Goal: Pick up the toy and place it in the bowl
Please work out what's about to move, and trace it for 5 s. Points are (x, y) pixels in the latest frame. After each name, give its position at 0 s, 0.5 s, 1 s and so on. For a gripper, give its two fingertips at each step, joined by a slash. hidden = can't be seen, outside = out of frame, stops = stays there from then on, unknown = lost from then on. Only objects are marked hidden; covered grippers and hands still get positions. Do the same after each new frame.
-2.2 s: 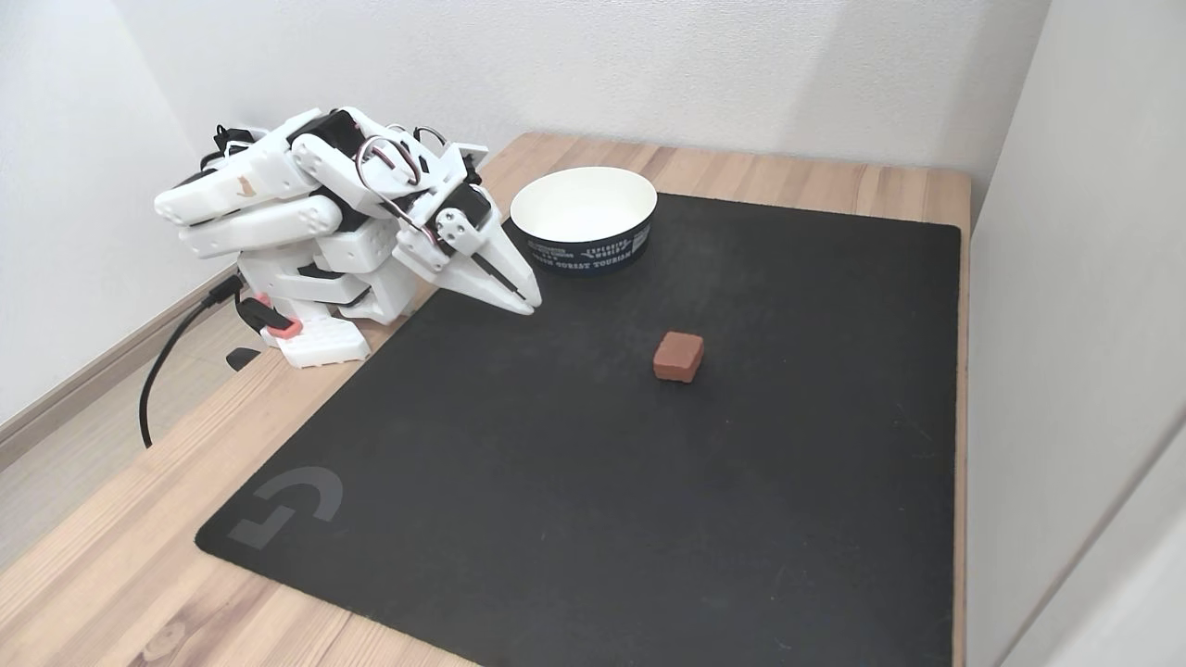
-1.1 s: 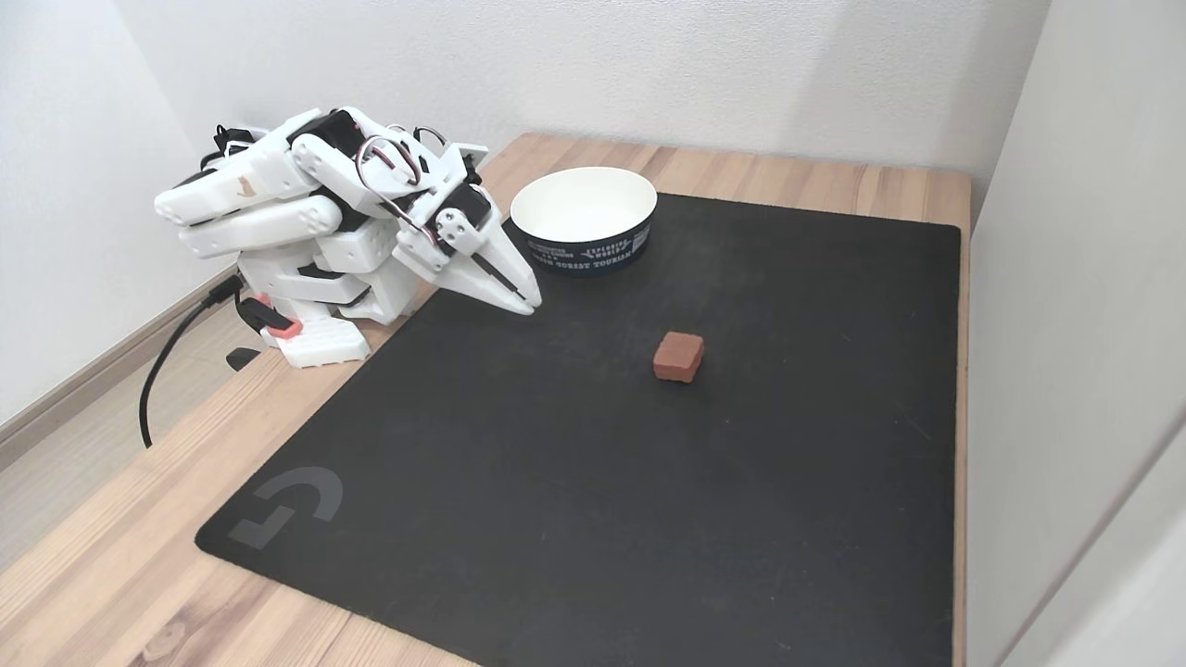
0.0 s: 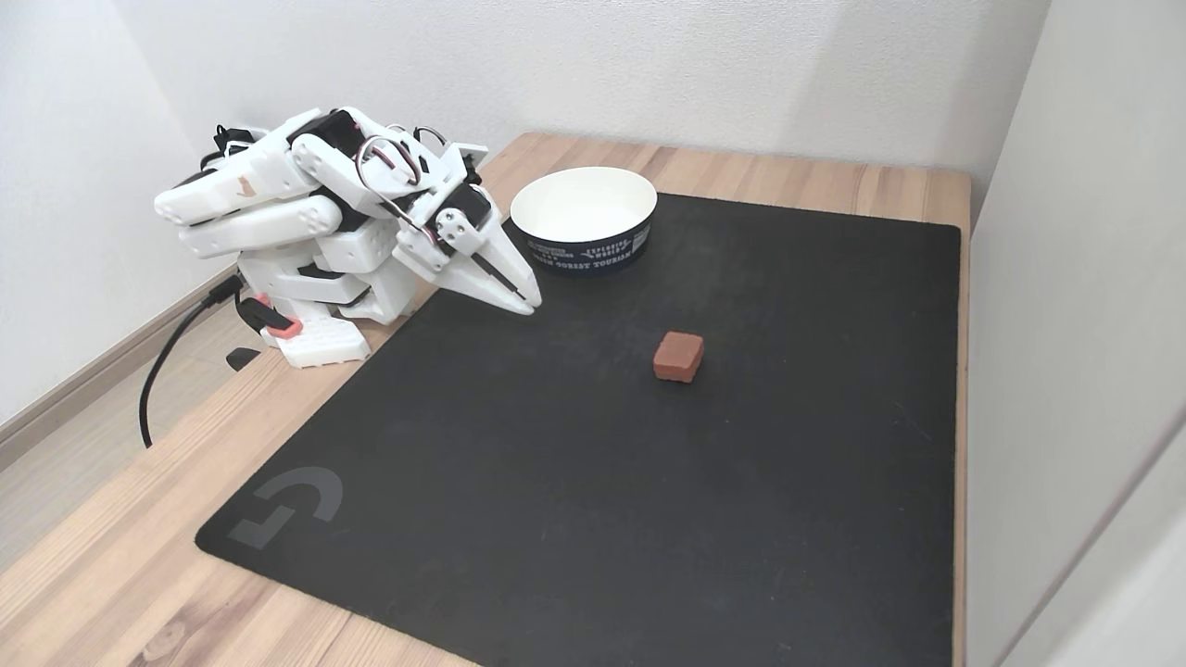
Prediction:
gripper: (534, 310)/(535, 309) (534, 310)/(535, 309) (533, 310)/(533, 310) (569, 278)/(569, 278) (621, 278)/(621, 278) (670, 296)/(670, 296) (677, 318)/(678, 318) (657, 333)/(657, 333) (670, 337)/(684, 339) (666, 337)/(728, 347) (649, 352)/(707, 368)

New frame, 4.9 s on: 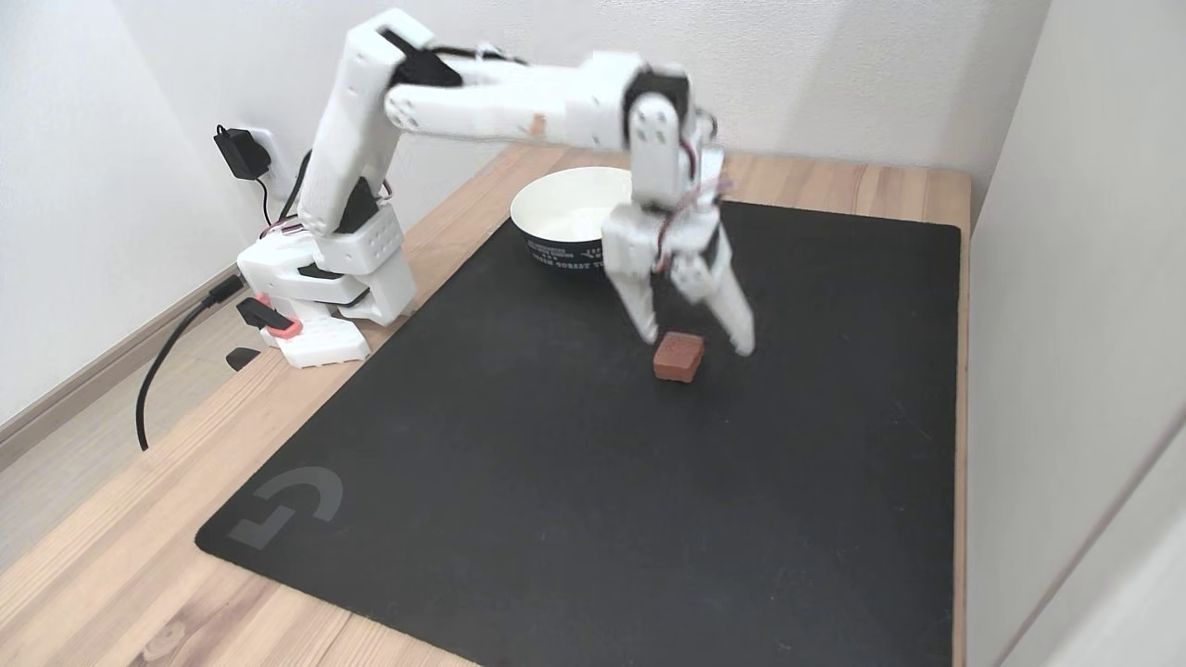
small reddish-brown toy block: (678, 358) (678, 358) (678, 358) (673, 356) (696, 272) (705, 186) (665, 148) (604, 185) (599, 215) (612, 232) (612, 232)
gripper: (655, 344)/(715, 357) (641, 361)/(698, 379) (644, 374)/(674, 384) (649, 367)/(663, 372) (697, 250)/(712, 247) (703, 210)/(717, 206) (649, 175)/(663, 168) (585, 206)/(596, 201) (582, 219)/(609, 208) (651, 192)/(697, 163) (662, 257)/(663, 257)

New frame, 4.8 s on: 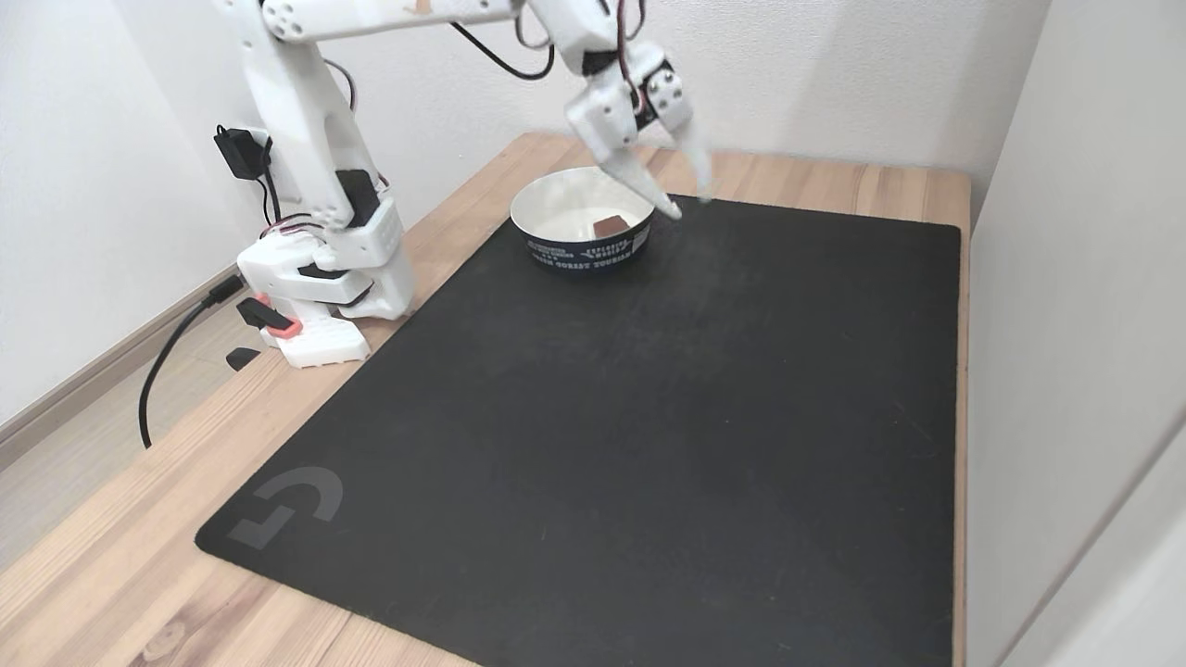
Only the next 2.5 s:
gripper: (683, 211)/(695, 203) (602, 300)/(602, 300) (563, 308)/(563, 308) (551, 304)/(551, 304) (540, 309)/(541, 309) (540, 310)/(540, 310)

